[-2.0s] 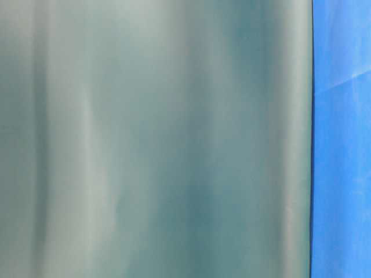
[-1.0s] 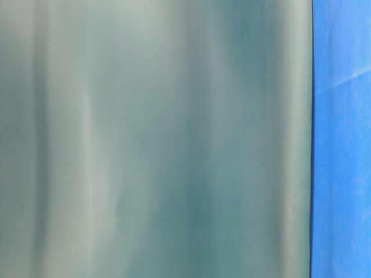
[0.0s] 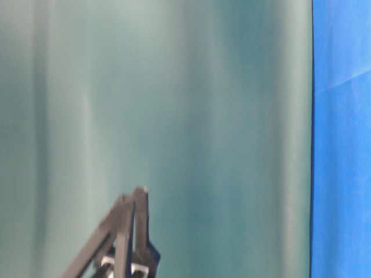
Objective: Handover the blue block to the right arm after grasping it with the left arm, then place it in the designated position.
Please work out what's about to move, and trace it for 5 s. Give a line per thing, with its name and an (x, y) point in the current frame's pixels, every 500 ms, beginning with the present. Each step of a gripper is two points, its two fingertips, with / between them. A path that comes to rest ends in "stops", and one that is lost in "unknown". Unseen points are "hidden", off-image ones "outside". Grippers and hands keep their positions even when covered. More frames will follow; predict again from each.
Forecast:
left gripper: (127, 196)/(140, 189) (143, 168)/(152, 164) (180, 172)/(178, 167) (202, 192)/(201, 177) (200, 190)/(200, 176) (200, 190)/(199, 176) (254, 187)/(244, 175) (320, 189)/(313, 179) (370, 191)/(370, 182) (370, 192)/(370, 184) (370, 194)/(370, 187)

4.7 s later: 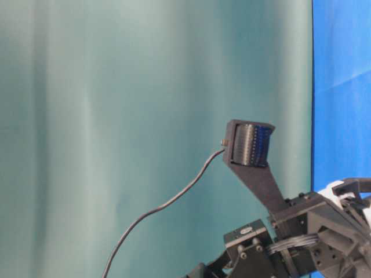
blue block: hidden hidden hidden hidden (121, 225) (121, 225) (121, 225) (102, 222) (54, 229) (46, 228) (48, 228)
left gripper: (370, 192)/(370, 185) (370, 195)/(370, 188) (290, 204)/(293, 195) (208, 214)/(215, 203) (141, 221)/(151, 210) (141, 221)/(151, 210) (141, 221)/(151, 210) (119, 215)/(132, 205) (56, 213)/(81, 200) (45, 210)/(71, 197) (48, 210)/(73, 197)

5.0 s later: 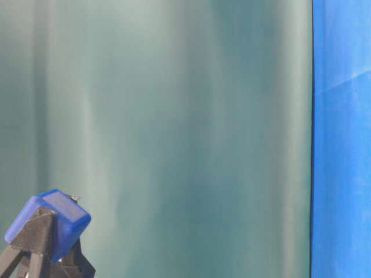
blue block: (48, 228) (50, 228) (53, 229) (53, 229) (53, 229) (54, 229) (54, 229) (56, 229) (53, 229) (51, 229) (49, 229)
left gripper: (48, 210)/(73, 197) (50, 211)/(75, 197) (54, 211)/(78, 197) (53, 211)/(78, 197) (54, 211)/(78, 197) (54, 211)/(79, 197) (55, 211)/(79, 197) (56, 211)/(81, 198) stops
right gripper: outside outside outside outside outside outside (105, 27)/(37, 39) (92, 123)/(20, 134) (90, 217)/(15, 228) (91, 243)/(17, 252) (91, 250)/(19, 256)

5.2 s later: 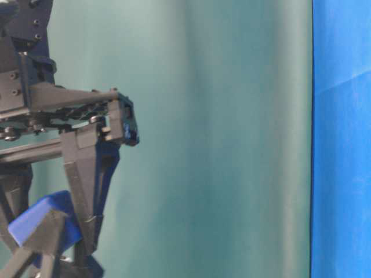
blue block: (48, 229) (44, 203) (37, 138) (37, 99) (36, 93) (39, 83) (45, 81) (48, 80) (82, 68) (112, 56) (118, 54)
left gripper: (58, 213)/(79, 199) (56, 216)/(87, 199) stops
right gripper: (90, 253)/(19, 257) (88, 224)/(19, 232) (80, 159)/(19, 173) (72, 120)/(26, 135) (50, 114)/(40, 129) (41, 107)/(56, 118) (46, 105)/(64, 115) (51, 104)/(68, 114) (92, 88)/(104, 99) (129, 73)/(136, 85) (136, 70)/(141, 83)

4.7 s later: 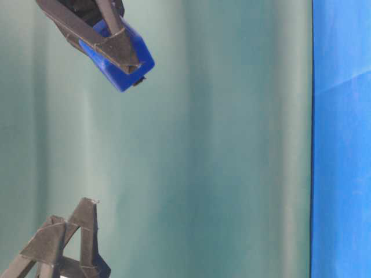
blue block: (117, 54) (121, 55) (170, 76) (283, 135) (343, 167) hidden hidden hidden hidden hidden hidden
left gripper: (57, 218)/(89, 200) (57, 218)/(89, 200) (57, 218)/(89, 200) (60, 218)/(91, 200) (63, 218)/(93, 200) (65, 219)/(94, 201) stops
right gripper: (134, 70)/(140, 83) (138, 71)/(144, 83) (198, 92)/(191, 99) (311, 156)/(302, 159) (370, 194)/(362, 196) (370, 204)/(366, 206) (370, 215)/(370, 217) (370, 216)/(370, 215) (331, 181)/(322, 180) (209, 122)/(205, 122) (146, 82)/(146, 85)

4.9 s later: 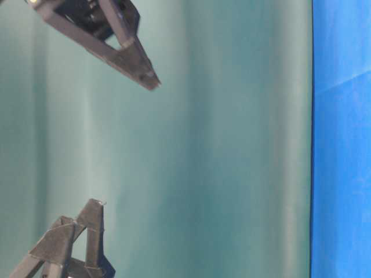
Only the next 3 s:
right gripper: (155, 85)/(153, 86) (119, 75)/(126, 82) (82, 64)/(99, 79) (46, 54)/(71, 75) stops

